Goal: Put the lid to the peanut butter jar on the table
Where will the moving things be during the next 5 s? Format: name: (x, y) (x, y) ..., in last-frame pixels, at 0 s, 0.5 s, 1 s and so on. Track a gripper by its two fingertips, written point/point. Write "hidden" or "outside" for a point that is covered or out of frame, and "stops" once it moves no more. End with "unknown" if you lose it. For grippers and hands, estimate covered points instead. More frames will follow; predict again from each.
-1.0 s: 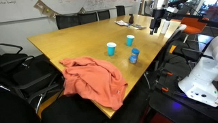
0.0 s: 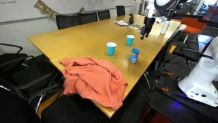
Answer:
blue jar lid: (136, 51) (136, 51) (136, 51) (136, 51) (136, 51) (136, 51) (135, 51) (135, 49) (135, 48) (134, 53) (133, 58)
gripper: (146, 37)/(142, 39) (142, 42)/(138, 45) (142, 44)/(138, 47) (141, 46)/(137, 49) (138, 49)/(134, 52) (137, 49)/(134, 53) (137, 50)/(134, 53) (137, 49)/(134, 52) (137, 46)/(134, 48) (137, 45)/(134, 47) (135, 53)/(133, 57)

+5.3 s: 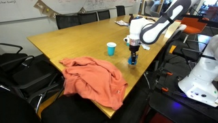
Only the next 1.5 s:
blue jar lid: (132, 61) (129, 67) (127, 70) (127, 70)
gripper: (132, 59)/(133, 64) (127, 63)/(129, 68) (125, 63)/(129, 70) (127, 57)/(131, 63)

